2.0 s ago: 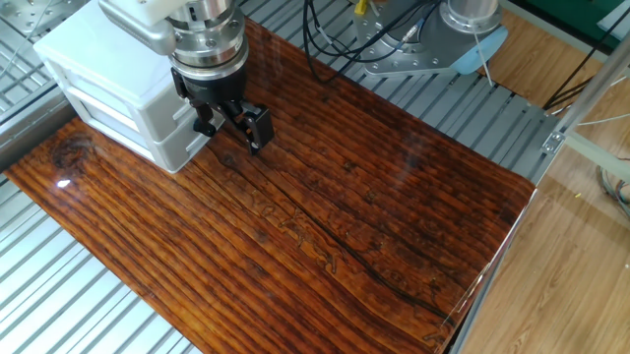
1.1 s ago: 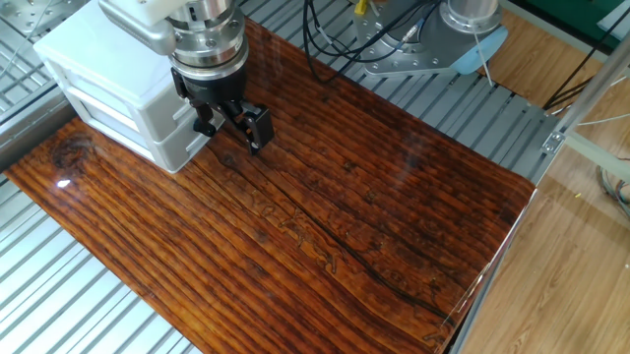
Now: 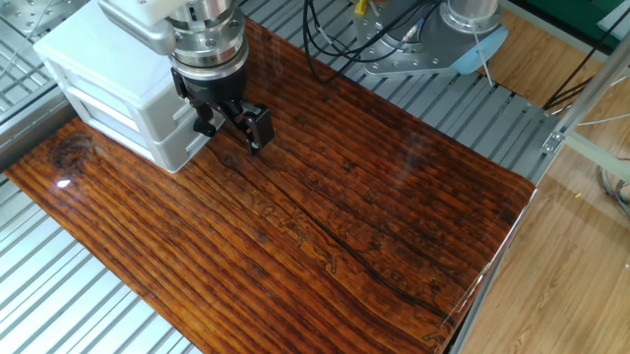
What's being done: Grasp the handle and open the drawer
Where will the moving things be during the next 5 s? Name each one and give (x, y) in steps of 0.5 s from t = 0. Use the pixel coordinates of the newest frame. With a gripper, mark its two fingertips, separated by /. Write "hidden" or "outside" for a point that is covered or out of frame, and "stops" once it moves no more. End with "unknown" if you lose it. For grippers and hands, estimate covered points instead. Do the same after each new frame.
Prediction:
gripper: (252, 147)/(209, 118) (209, 154)/(208, 153) (194, 166)/(193, 165) (213, 158)/(202, 154) (215, 139)/(199, 139) (225, 122)/(199, 130) (221, 102)/(198, 113) (219, 94)/(196, 107) (211, 91)/(190, 106) stops

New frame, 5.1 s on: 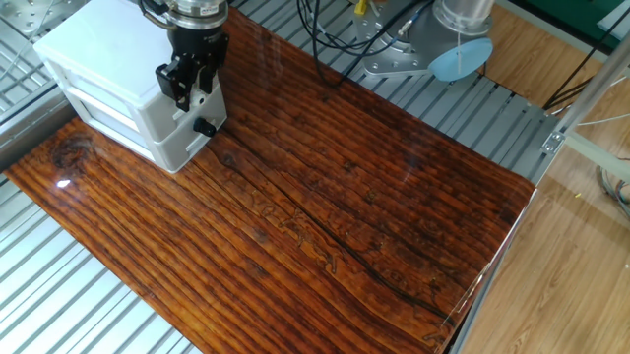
gripper: (207, 91)/(186, 107) (206, 94)/(186, 109) (207, 97)/(189, 110) (206, 99)/(190, 110) (202, 101)/(190, 110) (199, 102)/(187, 111) (199, 103)/(187, 112) (200, 106)/(188, 114) stops

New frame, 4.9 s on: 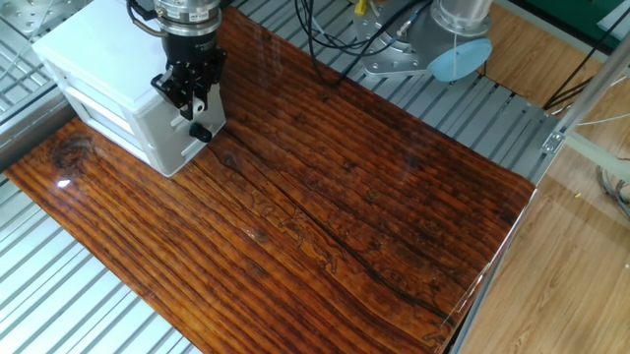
white drawer with white knob: (135, 73) (136, 75) (139, 77) (141, 79) (144, 81) (149, 84) (150, 85) (152, 87) (153, 89) (155, 91) (157, 94)
gripper: (203, 107)/(189, 116) (205, 109)/(191, 119) (208, 112)/(194, 121) (210, 114)/(196, 123) (214, 117)/(199, 126) (218, 121)/(203, 130) (219, 124)/(205, 133) (219, 126)/(205, 135) (221, 130)/(206, 139) (222, 133)/(208, 143) (226, 141)/(211, 150)

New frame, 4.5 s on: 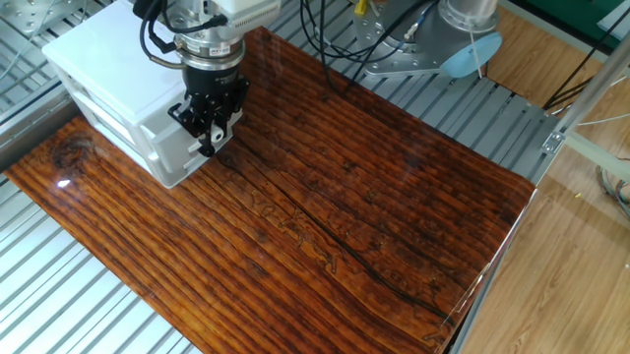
white drawer with white knob: (155, 91) (157, 94) (158, 97) (160, 100) (163, 103) (166, 106) (170, 110) (174, 113) (176, 116) stops
gripper: (222, 133)/(208, 142) (226, 141)/(211, 150) (228, 145)/(212, 153) (228, 145)/(212, 153) (230, 148)/(215, 157) (232, 152)/(217, 161) (236, 156)/(220, 165) (241, 162)/(224, 170) (244, 165)/(227, 174) stops

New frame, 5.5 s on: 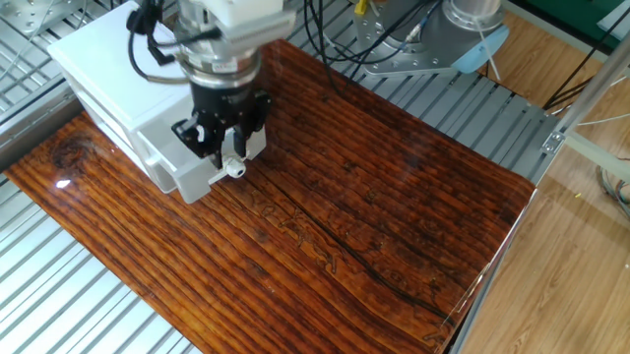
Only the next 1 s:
gripper: (238, 152)/(219, 162) (227, 143)/(220, 145) (203, 121)/(202, 121)

